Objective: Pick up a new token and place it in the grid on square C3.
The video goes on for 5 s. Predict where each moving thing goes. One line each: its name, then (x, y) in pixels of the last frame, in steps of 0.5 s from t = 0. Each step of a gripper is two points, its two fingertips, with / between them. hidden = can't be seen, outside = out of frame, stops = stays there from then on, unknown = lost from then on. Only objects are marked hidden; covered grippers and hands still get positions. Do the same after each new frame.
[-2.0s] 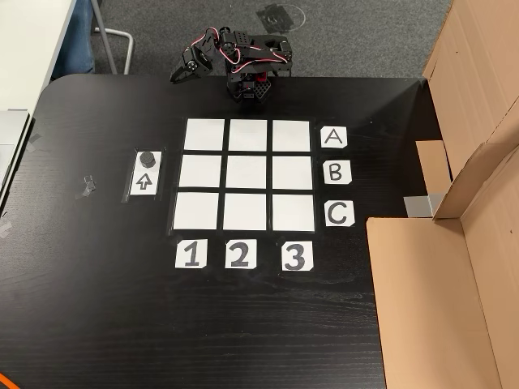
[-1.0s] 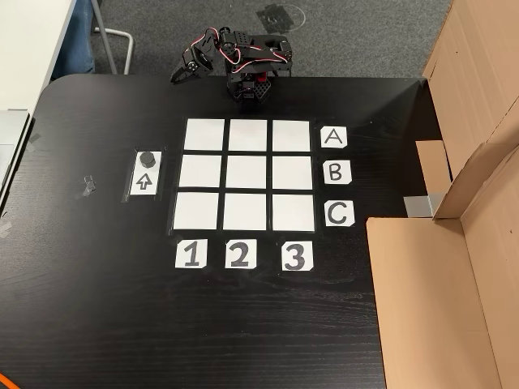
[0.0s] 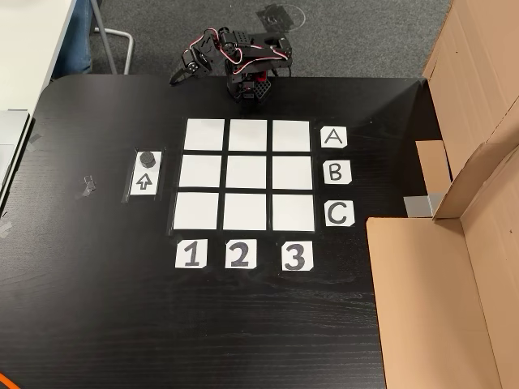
gripper: (170, 85)/(170, 85) (162, 86)/(162, 86) (145, 82)/(138, 81) (147, 91)/(124, 92) (150, 106)/(126, 111) (150, 123)/(126, 130) (154, 137)/(128, 146) (156, 147)/(128, 156) (158, 153)/(131, 164) (161, 155)/(134, 166) (160, 158)/(150, 162)

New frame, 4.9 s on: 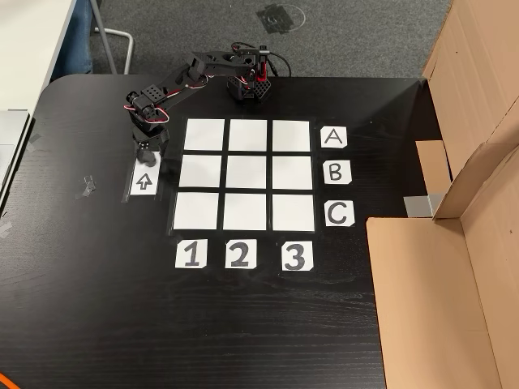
black octagonal token: (148, 159) (150, 154) (148, 152) (166, 149) (194, 147) (227, 148) (259, 153) (272, 163) (277, 174) (282, 185) (286, 194)
gripper: (160, 157)/(145, 163) (157, 155)/(147, 159) (154, 153)/(143, 156) (174, 150)/(164, 155) (201, 146)/(192, 153) (232, 145)/(226, 154) (263, 149)/(260, 158) (275, 160)/(273, 169) (283, 176)/(281, 185) (289, 188)/(288, 197) (290, 190)/(289, 199)

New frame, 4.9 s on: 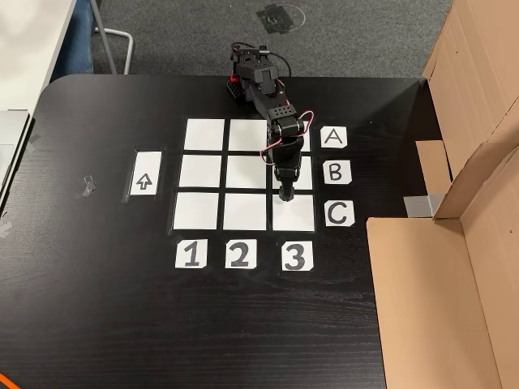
black octagonal token: (286, 194) (286, 194) (290, 199) (294, 203) stops
gripper: (290, 190)/(289, 199) (290, 190)/(288, 201) (290, 189)/(286, 212) (281, 178)/(273, 202) (245, 157)/(231, 171) (186, 122)/(167, 120) (152, 87)/(149, 86) (157, 75)/(157, 75) (168, 81)/(168, 81) (169, 89)/(169, 89) (172, 93)/(172, 93)

